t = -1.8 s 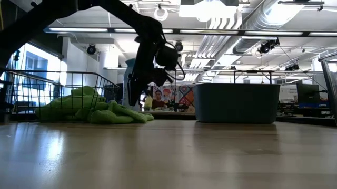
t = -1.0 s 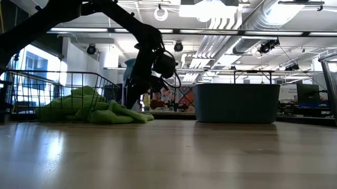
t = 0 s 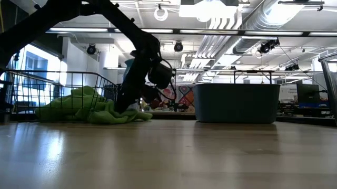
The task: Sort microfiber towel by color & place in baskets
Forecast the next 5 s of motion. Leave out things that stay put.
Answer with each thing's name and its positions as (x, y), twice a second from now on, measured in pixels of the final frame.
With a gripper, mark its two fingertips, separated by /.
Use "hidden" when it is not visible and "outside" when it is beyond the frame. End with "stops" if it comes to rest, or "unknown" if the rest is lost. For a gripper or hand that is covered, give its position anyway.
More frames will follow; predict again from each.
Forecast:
green microfiber towel: (117, 114) (117, 114) (117, 113) (125, 110) (134, 100) (160, 88) (186, 76) (190, 21) (177, 4) hidden (146, 4)
robot's left gripper: (115, 116)/(116, 117) (116, 117)/(117, 118) (118, 117)/(118, 117) (128, 107)/(128, 107) (139, 87)/(139, 87) (168, 67)/(168, 67) (190, 48)/(190, 48) outside outside outside outside

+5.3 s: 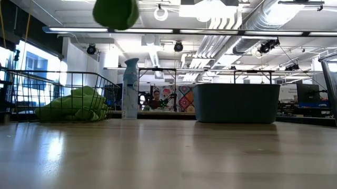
green microfiber towel: (116, 7) (87, 20) (85, 38) (83, 56) (77, 76) (65, 97) (67, 102) (67, 102) (69, 99) (71, 96) (71, 96)
robot's left gripper: outside outside outside (85, 36)/(85, 36) (86, 58)/(86, 58) (76, 91)/(76, 91) (65, 107)/(65, 107) (65, 107)/(68, 107) (74, 90)/(83, 88) (75, 72)/(84, 70) (96, 38)/(103, 32)

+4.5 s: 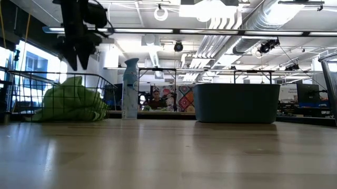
robot's left gripper: (75, 72)/(84, 70) (96, 38)/(103, 32) outside outside outside outside outside outside outside outside (97, 18)/(97, 18)

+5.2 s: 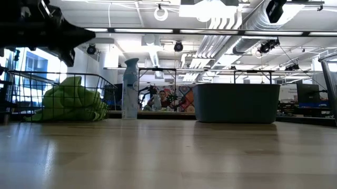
robot's left gripper: (97, 33)/(97, 33) (96, 43)/(96, 43) (96, 45)/(96, 45) (96, 45)/(96, 45) (96, 45)/(96, 45) (96, 45)/(96, 45) (93, 34)/(93, 34) (89, 23)/(89, 23) (89, 24)/(89, 24) (89, 29)/(89, 29) (88, 43)/(88, 43)
robot's right gripper: outside outside outside (278, 4)/(278, 4) (276, 15)/(276, 15) (273, 41)/(273, 41) stops

